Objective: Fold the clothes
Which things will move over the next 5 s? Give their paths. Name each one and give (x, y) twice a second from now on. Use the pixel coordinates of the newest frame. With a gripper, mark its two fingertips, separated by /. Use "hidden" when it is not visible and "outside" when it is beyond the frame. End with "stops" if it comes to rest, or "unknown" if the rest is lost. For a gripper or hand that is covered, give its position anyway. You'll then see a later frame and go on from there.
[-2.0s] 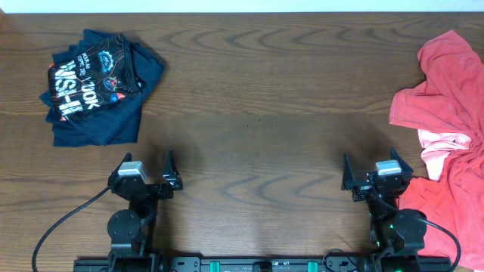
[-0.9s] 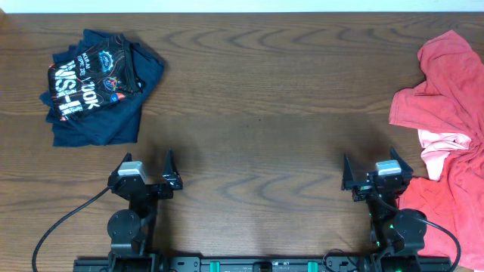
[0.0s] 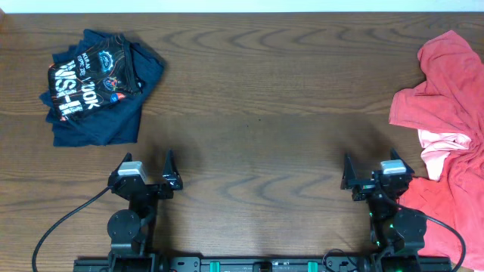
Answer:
red T-shirt: (449, 144) (449, 144) (449, 144) (449, 144) (449, 144) (449, 144) (449, 144) (449, 144) (449, 144) (449, 141) (451, 128)
robot's left gripper: (131, 156)/(168, 152) (133, 154)/(170, 149) (132, 141)/(170, 134) (133, 140)/(171, 133) (133, 140)/(171, 133) (133, 140)/(171, 133) (133, 136)/(170, 129) stops
robot's right gripper: (347, 154)/(389, 150) (359, 164)/(401, 167) (364, 153)/(405, 161) (412, 175)/(443, 202) (409, 178)/(433, 200) (418, 190)/(418, 190) (479, 122)/outside (411, 161)/(434, 179) (400, 179)/(419, 196) (414, 186)/(414, 187) (453, 136)/(453, 136)

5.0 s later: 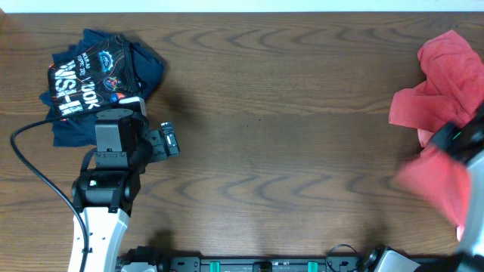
red T-shirt: (451, 128) (427, 105) (388, 122) (369, 128) (369, 127) (369, 127) (363, 113) (330, 98) (308, 96) (298, 96) (273, 105)
light pink T-shirt: (460, 171) (440, 176) (412, 180) (399, 181) (399, 181) (399, 181) (397, 183) (390, 183) (385, 183) (385, 182) (394, 154)
robot's left gripper: (133, 135)/(170, 128) (133, 135)/(170, 128) (133, 137)/(170, 129) (156, 140)/(189, 132) (226, 154)/(257, 151) (276, 152)/(292, 150) (274, 96)/(274, 96) (205, 46)/(205, 45) (196, 51)/(196, 50) (184, 50)/(185, 50) (151, 57)/(152, 57)
robot's right gripper: (453, 136)/(453, 136) (363, 88)/(363, 88) (279, 91)/(285, 86) (366, 99)/(389, 102) (409, 122)/(437, 133) (409, 123)/(437, 134) (395, 132)/(406, 135) (337, 164)/(341, 165) (317, 175)/(322, 175) (315, 170)/(318, 170) (407, 159)/(412, 163)

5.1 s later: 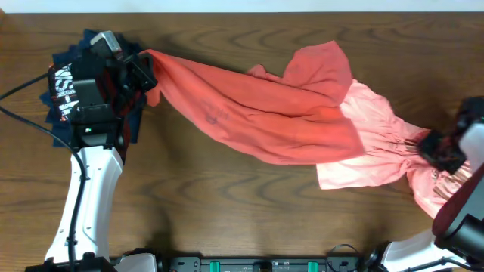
red T-shirt: (267, 107) (267, 110) (264, 110) (262, 110) (259, 110) (248, 112) (241, 114) stops
light pink T-shirt: (396, 147) (396, 147) (396, 147) (395, 147) (394, 147) (392, 146) (388, 146) (399, 150) (420, 155) (440, 160) (440, 160)
robot's left gripper: (146, 57)/(146, 57) (158, 96)/(178, 83) (221, 139)/(251, 134) (264, 158)/(291, 153) (270, 153)/(271, 153) (211, 157)/(212, 157) (156, 152)/(172, 138) (178, 164)/(196, 153) (183, 171)/(201, 161) (176, 167)/(198, 155) (173, 157)/(194, 147)
robot's right gripper: (424, 158)/(430, 163) (401, 139)/(409, 144) (360, 141)/(375, 145) (367, 144)/(382, 149) (369, 144)/(385, 149) (370, 143)/(388, 148) (350, 138)/(350, 138) (344, 131)/(346, 131) (435, 144)/(445, 150) (395, 114)/(407, 121) (374, 115)/(385, 120)

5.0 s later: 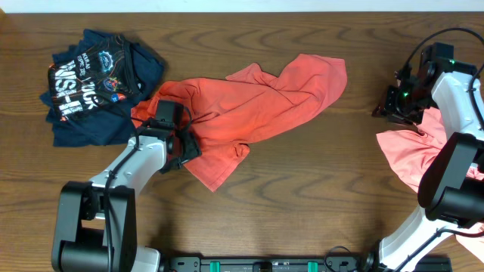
red T-shirt: (240, 115) (240, 113) (238, 115) (234, 119) (231, 121) (235, 120) (252, 107) (297, 111) (303, 119) (287, 101) (276, 77)
robot's left gripper: (173, 158)/(194, 148) (191, 147)/(192, 147) (188, 160)/(189, 160) (163, 130)/(164, 129) (160, 129)/(160, 129) (161, 126)/(162, 126) (154, 111)/(154, 111) (129, 81)/(130, 81) (159, 70)/(160, 70) outside outside
robot's right gripper: (374, 114)/(385, 119) (376, 117)/(388, 122) (372, 128)/(383, 132) (331, 128)/(345, 130) (317, 139)/(331, 142) (325, 138)/(325, 138) (406, 75)/(406, 75) (481, 64)/(481, 64) (454, 56)/(454, 56) outside outside

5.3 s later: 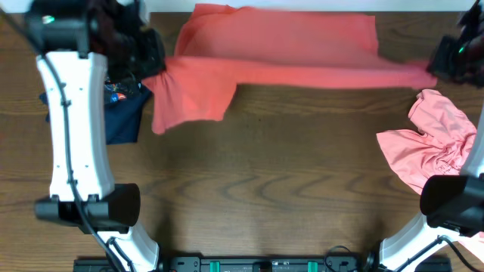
red T-shirt: (268, 60) (271, 77) (274, 94) (277, 107) (278, 101) (278, 101) (278, 101) (278, 101) (264, 108) (255, 113) (254, 113)
robot's left gripper: (163, 74)/(163, 74) (189, 158)/(190, 158) (181, 189)/(181, 189) (182, 155)/(182, 154) (187, 127)/(187, 126) (189, 118)/(192, 116) (173, 149)/(198, 138) (171, 165)/(191, 157) (172, 158)/(172, 158) (130, 165)/(150, 160) (158, 134)/(179, 126)
robot's right gripper: (434, 78)/(434, 78) (408, 143)/(408, 143) (428, 155)/(428, 155) (414, 139)/(414, 139) (410, 103)/(411, 103) (401, 99)/(402, 100) (396, 112)/(401, 113) (397, 122)/(402, 123) (398, 126)/(402, 127) (390, 126)/(397, 128) (358, 115)/(368, 117)

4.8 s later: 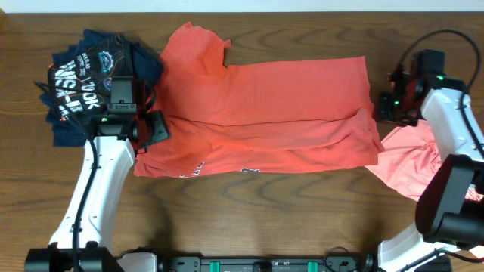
red T-shirt: (254, 113) (254, 113) (257, 112) (262, 111) stops
light pink T-shirt: (433, 161) (433, 161) (434, 161) (435, 161) (435, 161) (435, 161) (438, 160) (449, 159) (455, 162) stops
robot's left gripper: (141, 134)/(163, 126) (163, 136)/(184, 129) (164, 138)/(185, 130) (164, 137)/(185, 129) (164, 137)/(185, 129) (164, 137)/(185, 129) (164, 134)/(185, 127) (164, 134)/(185, 127) (164, 125)/(185, 118) (170, 145)/(190, 138) (170, 160)/(191, 154)
robot's right gripper: (371, 115)/(380, 117) (353, 118)/(363, 120) (357, 127)/(357, 127) (374, 120)/(379, 121) (407, 133)/(407, 133) (404, 148)/(404, 148) (404, 150)/(405, 150) (453, 158)/(455, 161) (396, 114)/(401, 117) (361, 136)/(375, 139) (377, 152)/(385, 154)

